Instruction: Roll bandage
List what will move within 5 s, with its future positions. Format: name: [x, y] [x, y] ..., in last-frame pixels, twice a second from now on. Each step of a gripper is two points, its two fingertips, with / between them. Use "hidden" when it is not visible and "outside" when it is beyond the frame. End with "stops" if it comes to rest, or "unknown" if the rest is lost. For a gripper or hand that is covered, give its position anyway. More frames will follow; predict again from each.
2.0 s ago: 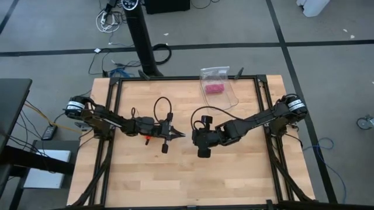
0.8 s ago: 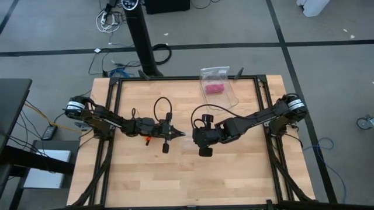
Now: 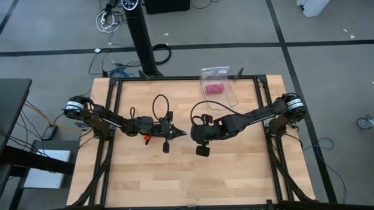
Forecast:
clear plastic zip bag: [195, 134] [193, 137] [195, 139] [196, 142] [196, 144] [196, 143] [197, 144] [197, 143] [197, 135] [198, 142] [196, 145]
robot's left gripper: [187, 134]/[187, 134] [184, 139]/[184, 139] [188, 141]/[188, 141] [189, 141]/[189, 141] [189, 140]/[189, 140] [189, 140]/[189, 140] [186, 142]/[186, 142] [191, 145]/[191, 145] stops
robot's right gripper: [195, 138]/[195, 135] [190, 138]/[191, 138] [192, 140]/[192, 140] [192, 143]/[192, 141] [191, 145]/[191, 143] [189, 142]/[189, 138] [190, 149]/[190, 144] [190, 141]/[190, 141] [194, 137]/[194, 137] [192, 142]/[193, 137] [188, 147]/[188, 141]

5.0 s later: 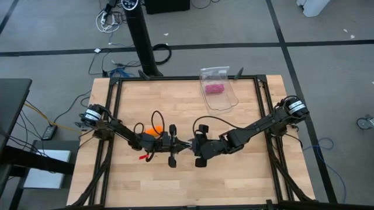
clear plastic zip bag: [196, 145] [189, 148] [190, 142] [187, 140] [187, 140] [189, 139] [187, 136] [179, 123] [167, 104] [163, 100] [163, 101]
robot's left gripper: [192, 145]/[192, 145] [189, 144]/[189, 144] [180, 136]/[180, 136] [173, 135]/[173, 135] [173, 135]/[173, 135] [180, 136]/[180, 136] [181, 132]/[181, 132] [172, 117]/[172, 117] [158, 101]/[158, 101] [154, 100]/[154, 100] [154, 100]/[154, 100]
robot's right gripper: [188, 147]/[188, 141] [189, 151]/[190, 142] [202, 147]/[204, 136] [203, 141]/[205, 132] [198, 134]/[198, 134] [194, 133]/[194, 133] [186, 134]/[186, 133] [196, 124]/[198, 118] [175, 141]/[176, 132] [158, 138]/[158, 127] [158, 134]/[158, 124]

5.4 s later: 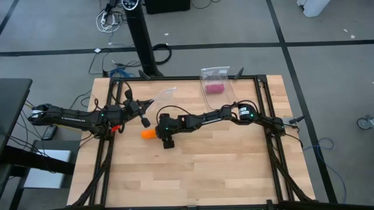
orange bandage roll: [151, 134] [164, 133] [177, 112] [179, 103] [177, 108] [176, 111] [176, 118] [171, 120] [167, 121] [173, 121] [171, 124]
clear plastic zip bag: [162, 101] [163, 101] [164, 104] [164, 106] [166, 109] [169, 114] [171, 119] [169, 120] [168, 122] [171, 122] [167, 124]
robot's left gripper: [154, 100]/[154, 100] [154, 101]/[154, 101] [160, 106]/[160, 106] [161, 105]/[161, 105] [162, 107]/[162, 107] [167, 113]/[167, 113] [170, 118]/[170, 118] [171, 121]/[171, 121] [169, 123]/[169, 123] [168, 122]/[168, 122] [160, 121]/[160, 121]
robot's right gripper: [158, 136]/[157, 129] [168, 141]/[168, 137] [187, 112]/[189, 108] [187, 109]/[189, 104] [186, 111]/[187, 107] [184, 115]/[184, 111] [188, 121]/[187, 117] [180, 121]/[179, 118] [174, 125]/[174, 122] [176, 126]/[176, 116] [189, 121]/[190, 107]

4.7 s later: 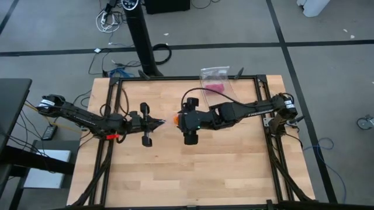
orange bandage roll: [178, 120] [166, 127] [168, 127] [167, 128] [173, 130] [182, 130] [179, 133] [176, 135] [178, 135] [188, 131] [186, 135]
clear plastic zip bag: [172, 122] [164, 125] [164, 127] [165, 128] [170, 130] [176, 130] [176, 133] [175, 135] [175, 134] [181, 128] [183, 132]
robot's left gripper: [165, 122]/[165, 122] [156, 120]/[156, 120] [155, 124]/[155, 124] [155, 124]/[155, 124] [160, 127]/[160, 127] [163, 126]/[163, 126] [163, 128]/[163, 128] [163, 129]/[163, 129] [163, 128]/[163, 128] [165, 121]/[166, 125] [177, 124]/[177, 131]
robot's right gripper: [178, 126]/[178, 113] [194, 124]/[196, 111] [187, 127]/[188, 118] [178, 128]/[179, 123] [183, 125]/[183, 124] [190, 125]/[190, 123] [197, 135]/[198, 126] [190, 133]/[190, 126] [189, 129]/[189, 128] [194, 127]/[194, 127] [189, 131]/[189, 131]

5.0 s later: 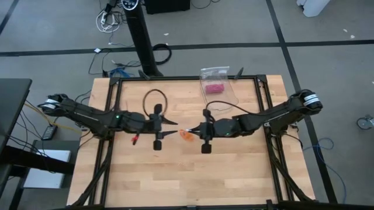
robot's left gripper: [177, 124]/[177, 131] [185, 130]/[184, 136] [185, 132]/[185, 138] [185, 132]/[185, 136] [185, 131]/[185, 135] [185, 132]/[185, 134] [184, 132]/[184, 133] [182, 132]/[182, 133] [183, 133]/[183, 134] [185, 134]/[184, 140] [186, 133]/[185, 136]

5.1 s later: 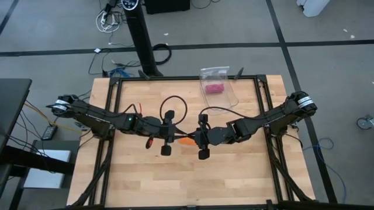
orange bandage roll: [187, 141] [188, 139] [192, 141] [189, 142] [185, 143] [183, 146] [177, 151] [175, 153] [175, 153] [176, 154] [179, 156]
clear plastic zip bag: [184, 139] [184, 138] [186, 139] [185, 140] [182, 142] [179, 145] [174, 152] [171, 155] [171, 155] [171, 155] [174, 156]
robot's left gripper: [186, 134]/[186, 136] [185, 133]/[185, 134] [184, 133]/[184, 134] [181, 134]/[181, 135] [180, 132]/[179, 137] [178, 140]/[176, 149] [166, 162]/[166, 171] [155, 152]/[159, 156] [154, 149]/[158, 152] [159, 149]/[161, 152] [165, 149]/[165, 149]
robot's right gripper: [186, 135]/[186, 135] [186, 135]/[186, 135] [186, 135]/[186, 135] [186, 136]/[186, 134] [188, 141]/[188, 134] [191, 150]/[191, 142] [191, 151]/[191, 144] [185, 155]/[185, 148] stops

